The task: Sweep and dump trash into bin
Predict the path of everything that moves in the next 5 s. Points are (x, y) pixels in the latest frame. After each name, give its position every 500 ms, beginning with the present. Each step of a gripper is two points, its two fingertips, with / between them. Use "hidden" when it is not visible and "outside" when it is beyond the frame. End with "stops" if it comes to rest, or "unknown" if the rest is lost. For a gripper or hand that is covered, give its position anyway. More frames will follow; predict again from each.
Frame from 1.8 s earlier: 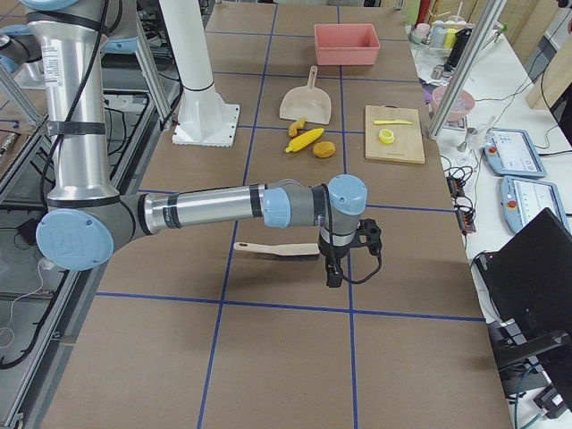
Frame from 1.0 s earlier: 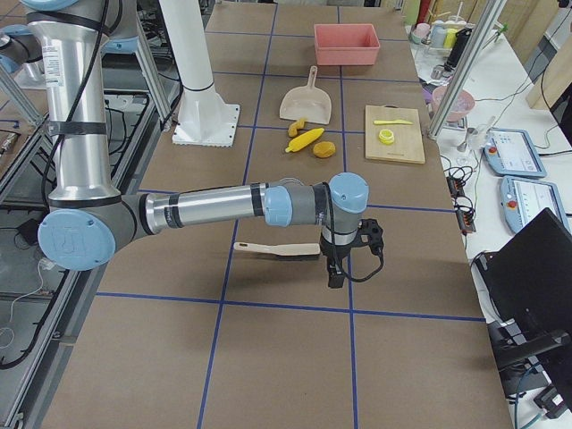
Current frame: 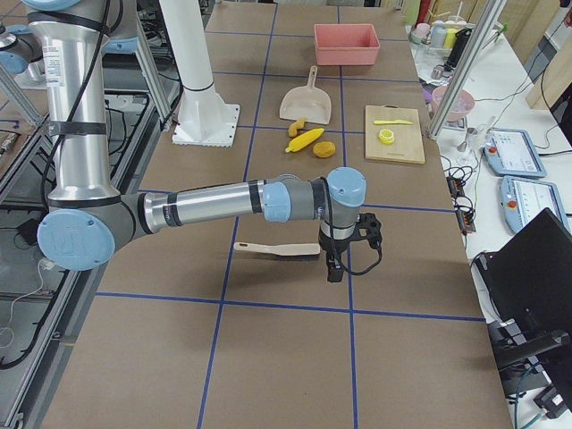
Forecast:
beige hand brush with black bristles: (281, 250) (281, 250) (281, 250) (281, 250) (281, 250) (281, 250) (281, 250) (282, 241) (284, 226) (288, 208) (302, 173)
robot's left gripper: outside outside (344, 1)/(334, 8) (341, 29)/(326, 33) (336, 41)/(318, 43) (332, 51)/(314, 53) (318, 79)/(301, 81) (313, 85)/(295, 86) (313, 87)/(295, 88) (313, 91)/(296, 91) (312, 93)/(294, 93)
robot's right gripper: (326, 251)/(331, 280) (318, 249)/(322, 278) (307, 241)/(307, 270) (298, 226)/(294, 251) (277, 225)/(273, 250) (262, 231)/(259, 255) (255, 237)/(253, 261) (251, 245)/(250, 259) (251, 241)/(251, 248) (257, 204)/(257, 211) (274, 168)/(274, 174)

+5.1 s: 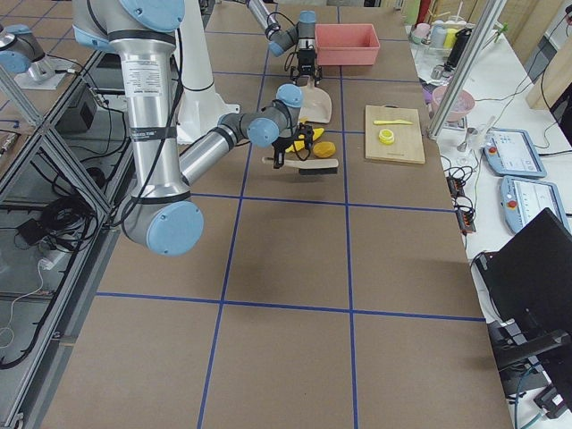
beige hand brush with black bristles: (306, 165) (310, 156) (309, 149) (308, 141) (305, 133) (302, 125) (301, 123) (300, 123) (296, 126) (283, 137) (277, 138)
yellow corn cob: (305, 139) (305, 139) (303, 138) (301, 137) (297, 136) (290, 133) stops
yellow-brown potato: (324, 149) (324, 148) (322, 143) (320, 136) (318, 130) stops
small tan ginger root: (296, 126) (296, 126) (296, 126) (296, 125) (296, 125) hidden hidden hidden (283, 123) stops
robot's right gripper: (276, 162)/(276, 168) (284, 155)/(285, 160) (282, 151)/(283, 155) (281, 143)/(282, 148) (279, 135)/(280, 139) (276, 126)/(277, 131) (276, 118)/(277, 123) (276, 114)/(278, 119) (270, 122)/(270, 126) (256, 127)/(254, 130) (248, 127)/(246, 131)

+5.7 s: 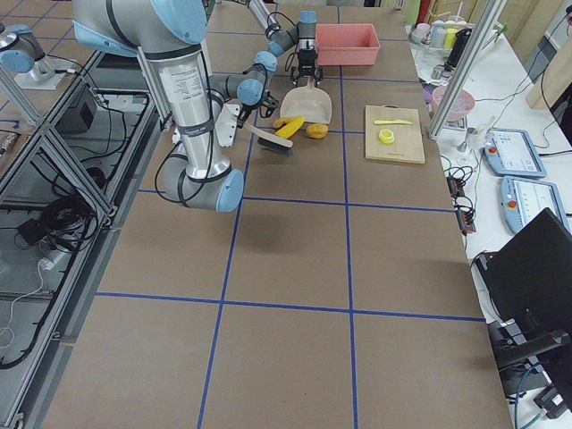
beige hand brush with black bristles: (268, 139) (279, 128) (290, 118) (295, 109) (295, 103) (294, 98) (300, 113) (306, 124) (314, 127) (320, 127) (311, 119)
yellow corn cob: (289, 129) (299, 121) (310, 114) (316, 109) (317, 106) (317, 104) stops
yellow-brown potato: (316, 131) (320, 129) (324, 128) (325, 128) (325, 128) (324, 128) (324, 128) (323, 127) (321, 122) (320, 117) (320, 113)
robot's right gripper: (242, 125)/(239, 128) (255, 114)/(253, 118) (267, 104)/(265, 108) (274, 95)/(272, 99) (272, 85)/(270, 89) (271, 85)/(269, 89) (274, 102)/(272, 105) (279, 125)/(279, 128) (293, 134)/(294, 138) (293, 131)/(294, 134) (285, 122)/(286, 125)

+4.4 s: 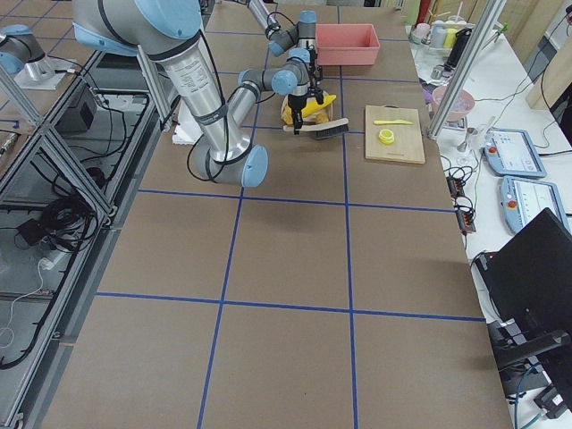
beige hand brush with black bristles: (321, 129) (313, 121) (305, 113) (302, 109) (301, 107) (296, 114) (294, 127) (303, 154) (309, 182) (305, 215) (300, 246)
beige dustpan: (307, 101) (307, 101) (307, 101) (307, 101) (307, 101) (307, 101) (308, 98) (315, 86) (323, 71) (334, 50) (345, 30)
yellow corn cob: (316, 105) (314, 102) (313, 99) (312, 98) (311, 98) (311, 100) (312, 99) (316, 86) (321, 70) (331, 47) (340, 25)
yellow-brown potato: (320, 118) (320, 114) (320, 109) (320, 108) (321, 107) (321, 107) (322, 104) (327, 89) (334, 73) (345, 50) (355, 28)
small tan ginger root: (288, 114) (288, 114) (289, 114) (288, 115) (288, 116) (288, 114) (290, 109) (298, 95) (307, 78) (319, 55) (330, 34)
robot's left gripper: (312, 94)/(294, 94) (312, 94)/(294, 94) (312, 94)/(294, 94) (312, 94)/(294, 94) (311, 94)/(296, 94) (306, 95)/(300, 95) (305, 93)/(299, 93) (307, 83)/(300, 83) (317, 68)/(310, 69) (323, 55)/(316, 56) (333, 36)/(326, 38)
robot's right gripper: (295, 132)/(296, 135) (286, 123)/(287, 127) (279, 114)/(280, 117) (276, 108)/(276, 112) (275, 106)/(275, 110) (270, 107)/(270, 111) (265, 123)/(265, 126) (274, 146)/(273, 149) (280, 179)/(280, 184) (275, 210)/(274, 215) (268, 240)/(267, 247)

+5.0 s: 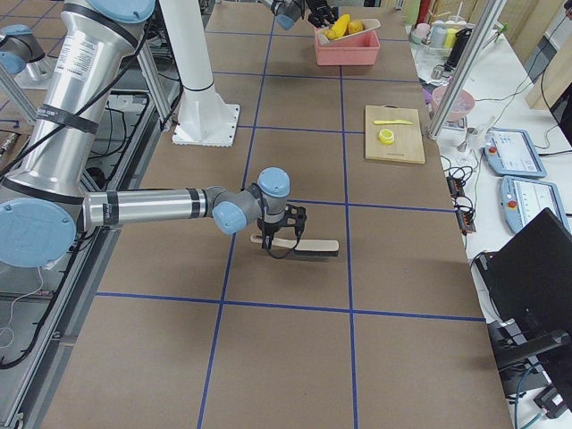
beige hand brush with black bristles: (300, 246) (296, 254) (291, 261) (288, 268) (287, 269) stops
beige dustpan: (345, 30) (347, 20) (349, 10) (350, 2) (347, 5) (344, 8) (342, 15) stops
yellow corn cob: (340, 26) (341, 17) (343, 8) (344, 2) hidden hidden hidden hidden (338, 42) stops
yellow-brown potato: (355, 28) hidden hidden hidden hidden hidden hidden hidden (349, 41) hidden hidden
robot's left gripper: (332, 37)/(326, 39) (333, 27)/(328, 29) (329, 21)/(325, 22) (326, 14)/(323, 15) (324, 17)/(324, 16) (323, 19)/(324, 16) (319, 21)/(321, 18) (315, 21)/(317, 17) stops
robot's right gripper: (268, 239)/(267, 246) (261, 251)/(260, 258) (255, 257)/(254, 265) (254, 262)/(254, 270) (254, 264)/(253, 271) (254, 265)/(253, 272) (255, 261)/(253, 274) (263, 251)/(260, 277) (276, 269)/(275, 298) (294, 288)/(291, 322) (295, 302)/(291, 337)

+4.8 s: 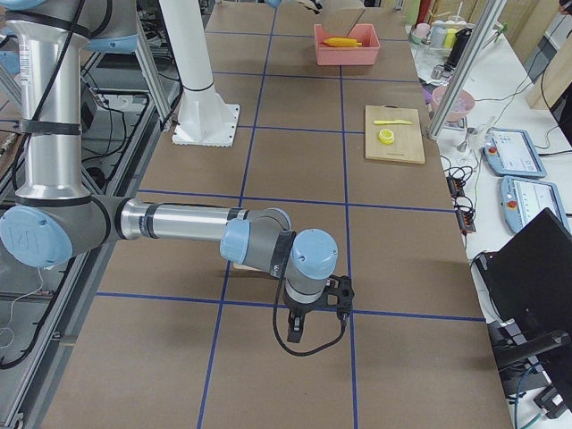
beige dustpan: (339, 18) (338, 16) (336, 15) (327, 36) (317, 56) (313, 75) (315, 92) (315, 97) (316, 101) stops
robot's left gripper: (315, 18)/(317, 14) (315, 19)/(314, 17) (319, 18)/(314, 20) (321, 20)/(315, 23) (313, 42)/(307, 44) (304, 73)/(298, 74) (312, 84)/(305, 85) (320, 89)/(313, 89) (318, 92)/(312, 93) stops
robot's right gripper: (297, 298)/(293, 333) (294, 304)/(290, 339) (295, 309)/(292, 344) (300, 309)/(298, 344) stops

